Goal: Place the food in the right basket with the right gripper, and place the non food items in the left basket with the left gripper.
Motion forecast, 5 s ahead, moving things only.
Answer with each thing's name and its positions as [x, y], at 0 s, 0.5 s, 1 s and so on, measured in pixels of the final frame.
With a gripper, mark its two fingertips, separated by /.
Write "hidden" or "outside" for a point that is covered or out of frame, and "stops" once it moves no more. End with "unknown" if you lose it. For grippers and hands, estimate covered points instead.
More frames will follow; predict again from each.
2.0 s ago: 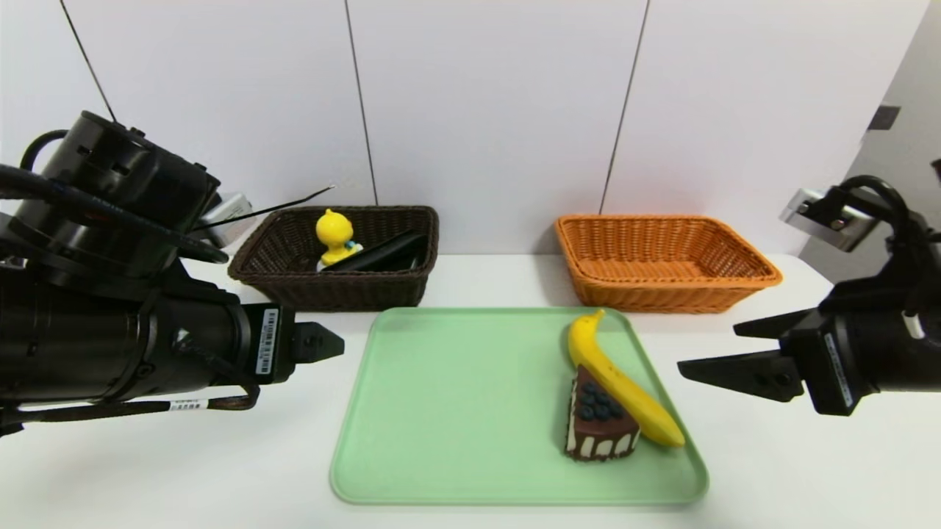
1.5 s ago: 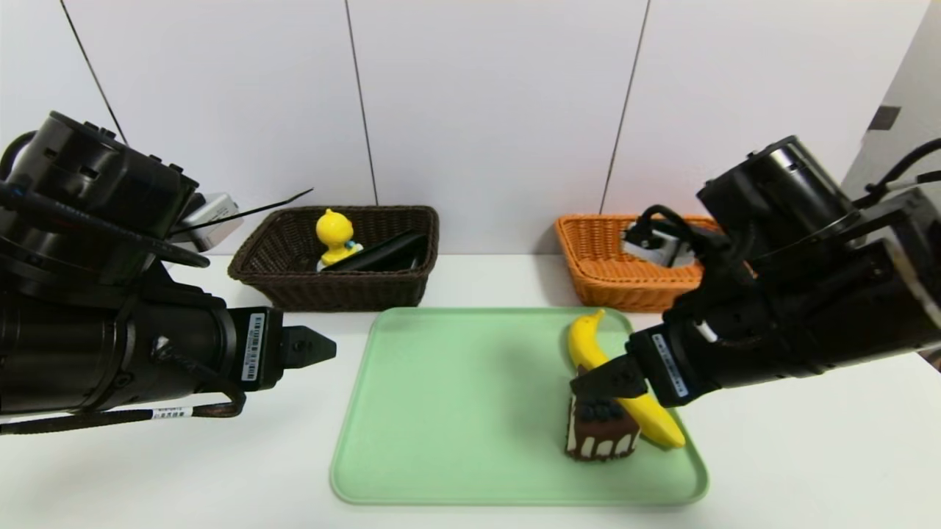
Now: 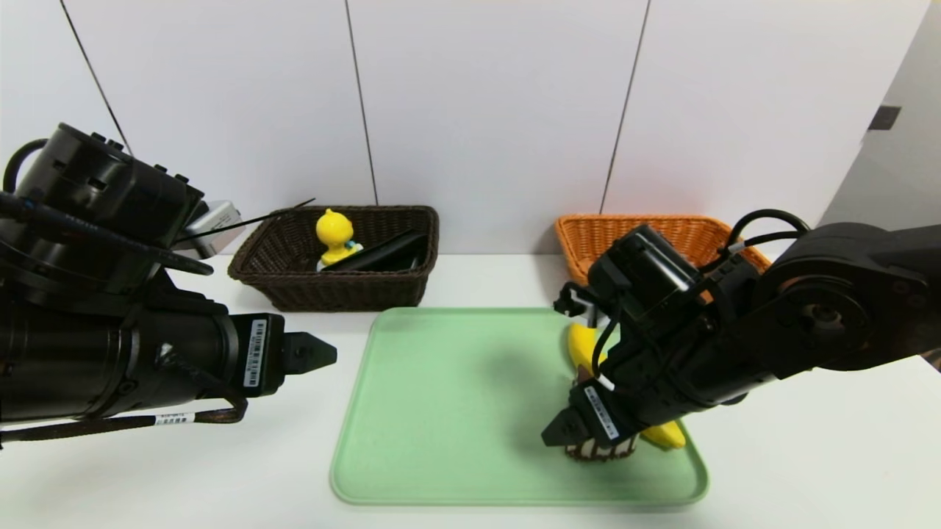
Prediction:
chocolate cake slice: [600, 417] [589, 383] [578, 349] [586, 302] [606, 246] [616, 232] [618, 245] [620, 259] stops
robot's right gripper: [553, 443]/[616, 407] [571, 436]/[600, 418] [561, 389]/[590, 374] [570, 277]/[601, 269] [598, 223]/[628, 219] [613, 227]/[640, 225] [607, 247]/[646, 243] [604, 244]/[655, 238] [622, 236]/[683, 229] [638, 322]/[701, 297] [615, 398]/[672, 359]

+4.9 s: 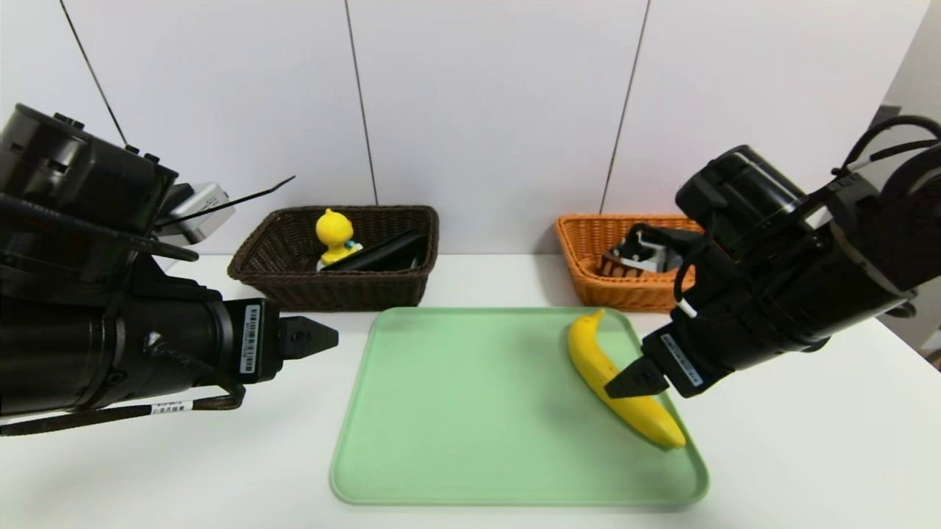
yellow banana: [617, 381] [617, 381] [617, 381] [616, 381] [615, 360] [621, 281] [635, 224] [660, 200] [673, 196] [669, 222] [665, 248]
robot's left gripper: [235, 343]/[330, 336] [234, 345]/[330, 339] [233, 346]/[329, 339] [232, 345]/[328, 339] [231, 344]/[327, 338] [228, 343]/[325, 336] [223, 344]/[320, 337] [216, 347]/[314, 339] stops
robot's right gripper: [619, 394]/[677, 356] [587, 400]/[642, 365] [577, 410]/[630, 375] [590, 405]/[620, 385] [601, 388]/[615, 379] [605, 338]/[619, 327] [632, 238]/[648, 228] [683, 215]/[695, 199] [677, 214]/[686, 199] [668, 236]/[675, 222] [662, 252]/[680, 212]

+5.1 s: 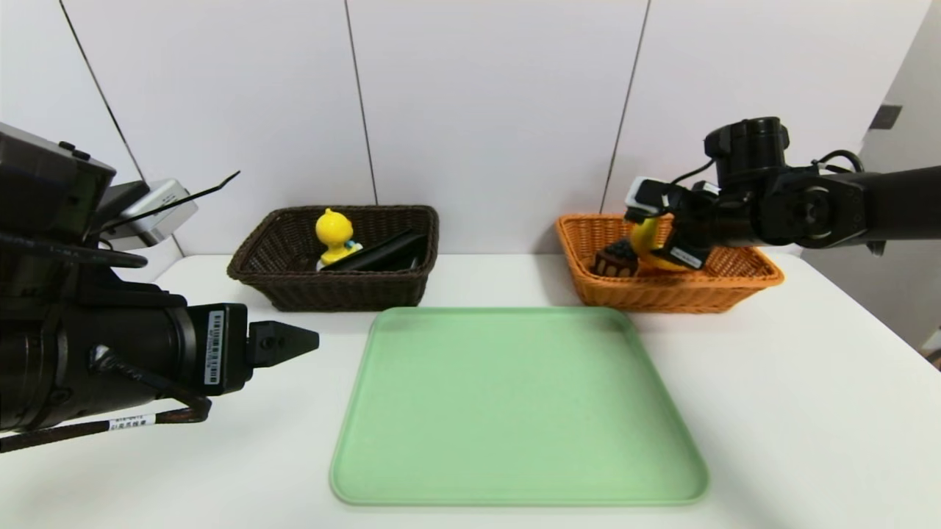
robot's left gripper: [212, 346]/[310, 338] [171, 325]/[276, 316] [92, 315]/[210, 303] outside/[103, 380] outside outside outside outside outside outside outside
robot's right gripper: [662, 251]/[682, 209] [671, 236]/[714, 188] [738, 251]/[816, 213] [881, 312]/outside outside outside outside outside outside outside outside

